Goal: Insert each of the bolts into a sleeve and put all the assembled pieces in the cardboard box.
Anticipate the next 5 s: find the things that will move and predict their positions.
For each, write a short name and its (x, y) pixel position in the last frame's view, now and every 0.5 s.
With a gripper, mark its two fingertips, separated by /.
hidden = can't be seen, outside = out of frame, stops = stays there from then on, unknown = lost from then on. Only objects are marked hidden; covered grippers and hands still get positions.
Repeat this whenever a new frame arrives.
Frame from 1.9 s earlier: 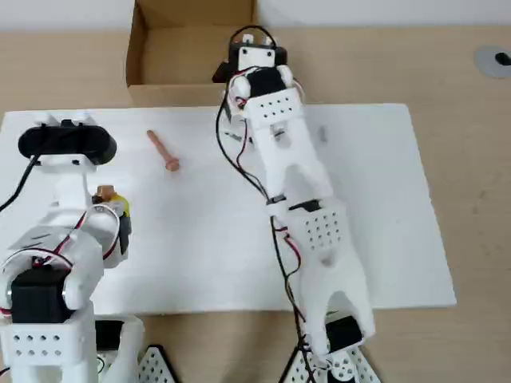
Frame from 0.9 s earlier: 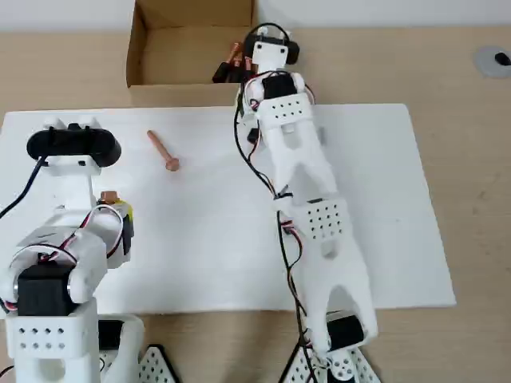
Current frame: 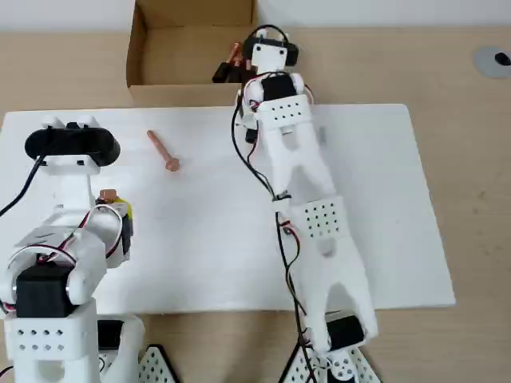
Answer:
copper bolt: (114, 215) (111, 211) (110, 211) (109, 210) (107, 210) (106, 209) (103, 205) (100, 202) (100, 202) (95, 199) (104, 192)
black sleeve: (252, 132) (247, 131) (245, 130) hidden hidden hidden hidden hidden hidden (312, 109) hidden
left gripper: (103, 201)/(117, 199) (99, 195)/(113, 193) (98, 194)/(113, 191) (97, 194)/(111, 191) (95, 193)/(110, 191) (93, 192)/(108, 190) (89, 188)/(105, 185) (85, 184)/(101, 180) (85, 184)/(101, 180) (80, 180)/(97, 177) (87, 171)/(110, 166)
right gripper: (247, 129)/(273, 132) (245, 127)/(267, 128) (242, 122)/(259, 124) (243, 123)/(258, 125) (244, 126)/(260, 128) (246, 128)/(261, 130) (248, 126)/(263, 127) (249, 124)/(264, 124) (262, 89)/(279, 89) (301, 125)/(325, 120) (233, 163)/(250, 154)

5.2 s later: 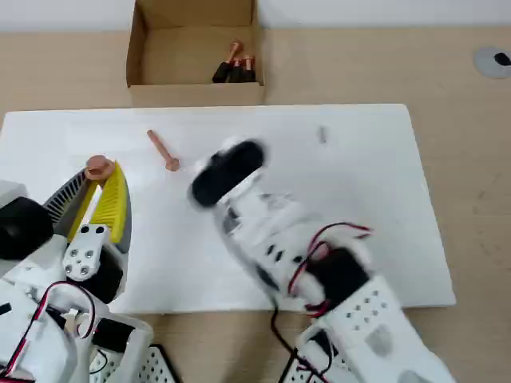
copper bolt: (108, 189) (81, 249) (112, 203) (142, 182) (164, 166) (152, 167) (148, 186) (165, 224) (161, 226) (163, 212) (163, 200)
black sleeve: hidden (187, 189) (178, 195) (175, 200) (173, 203) stops
left gripper: (90, 168)/(115, 162) (54, 231)/(85, 224) (90, 181)/(117, 176) (123, 160)/(149, 156) (147, 143)/(173, 140) (134, 148)/(159, 142) (129, 166)/(156, 161) (149, 203)/(177, 207) (144, 203)/(172, 210) (146, 189)/(174, 193) (146, 178)/(174, 180)
right gripper: (205, 179)/(220, 168) (183, 200)/(196, 185) (172, 207)/(188, 191) (168, 212)/(184, 196) (165, 215)/(180, 200) stops

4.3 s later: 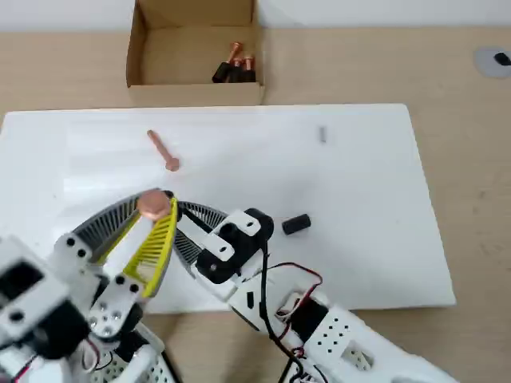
copper bolt: (163, 216) (163, 205) (163, 194) (162, 185) (157, 181) (156, 178) (159, 180) (161, 179) (163, 175) (153, 171) (148, 169)
left gripper: (145, 194)/(174, 199) (146, 182)/(174, 186) (147, 171)/(173, 172) (145, 162)/(171, 162) (139, 158)/(166, 158) (138, 156)/(165, 154) (141, 158)/(167, 156) (143, 158)/(169, 156) (148, 152)/(171, 151) (147, 129)/(159, 129) (146, 122)/(154, 122)

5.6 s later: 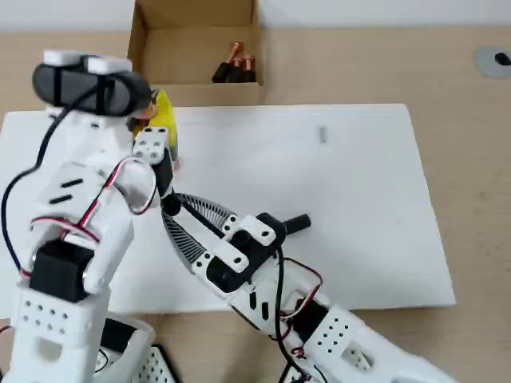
copper bolt: (152, 136) (151, 144) (126, 166) (122, 209) (126, 220) (140, 218) (135, 218) (133, 219) (131, 219) (130, 207) (141, 163)
black sleeve: (169, 200) (169, 200) (191, 182) (218, 163) (218, 166) (218, 166) (218, 166) (218, 166) (218, 166) (218, 166) (217, 161)
left gripper: (152, 93)/(163, 90) (152, 109)/(164, 106) (122, 135)/(134, 131) (110, 195)/(122, 190) (114, 206)/(126, 201) (132, 201)/(145, 200) (127, 203)/(141, 201) (124, 205)/(137, 203) (122, 207)/(134, 204) (121, 194)/(133, 191) (132, 145)/(149, 145)
right gripper: (163, 213)/(177, 195) (163, 213)/(177, 195) (186, 196)/(202, 180) (211, 175)/(228, 163) (211, 178)/(228, 166) (211, 178)/(228, 166) (211, 178)/(228, 166) (211, 178)/(228, 166) (211, 178)/(228, 166) (211, 178)/(228, 165) (210, 173)/(228, 161)

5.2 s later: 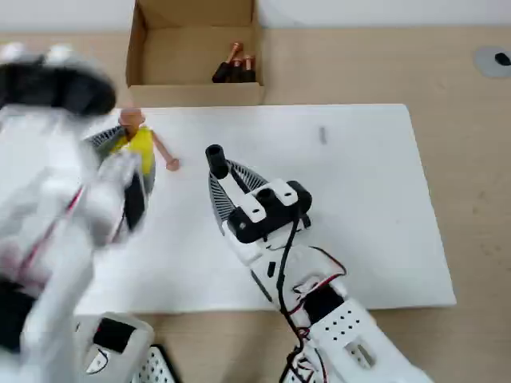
copper bolt: (136, 147) (122, 170) (129, 174) (145, 164) (147, 164) (156, 158) (156, 158) (160, 168) (162, 176) (168, 189) (185, 163)
black sleeve: (217, 161) (187, 181) (169, 193) (171, 192) (171, 193) (171, 193) (171, 193) (170, 193) (168, 192) (169, 194) (186, 163)
left gripper: (125, 127)/(145, 127) (105, 150)/(130, 148) (108, 156)/(135, 151) (124, 146)/(149, 141) (126, 148)/(151, 142) (137, 142)/(161, 139) (137, 142)/(161, 139) (142, 150)/(170, 146) (146, 161)/(181, 164) (130, 163)/(166, 167) (114, 160)/(151, 161)
right gripper: (210, 173)/(228, 161) (181, 194)/(197, 178) (163, 206)/(179, 188) (164, 206)/(180, 189) (164, 207)/(180, 189) (164, 206)/(180, 188) (164, 206)/(180, 188) (164, 206)/(180, 189) (164, 206)/(180, 189) (163, 205)/(179, 189) (179, 173)/(196, 158)

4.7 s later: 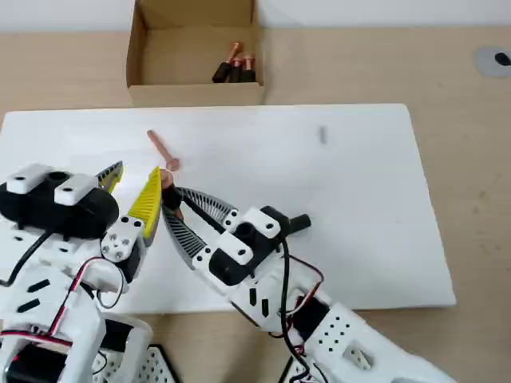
copper bolt: (170, 194) (196, 143) (202, 28) hidden hidden hidden (229, 70) hidden hidden hidden hidden
black sleeve: (170, 195) (196, 141) (202, 28) hidden hidden hidden hidden hidden hidden hidden hidden
left gripper: (121, 162)/(158, 167) (109, 158)/(146, 158) (83, 136)/(117, 129) (87, 142)/(121, 136) (92, 148)/(125, 143) (96, 158)/(129, 152) (97, 161)/(130, 156) (101, 165)/(134, 156) (118, 164)/(141, 117) (130, 157)/(151, 119) (143, 151)/(161, 121)
right gripper: (163, 205)/(179, 188) (189, 152)/(208, 138) (194, 43)/(212, 34) (212, 59)/(229, 52) (229, 75)/(245, 71) (228, 80)/(244, 76) (225, 81)/(244, 76) (216, 81)/(243, 71) (242, 70)/(271, 60) (260, 123)/(289, 112) (278, 175)/(306, 165)

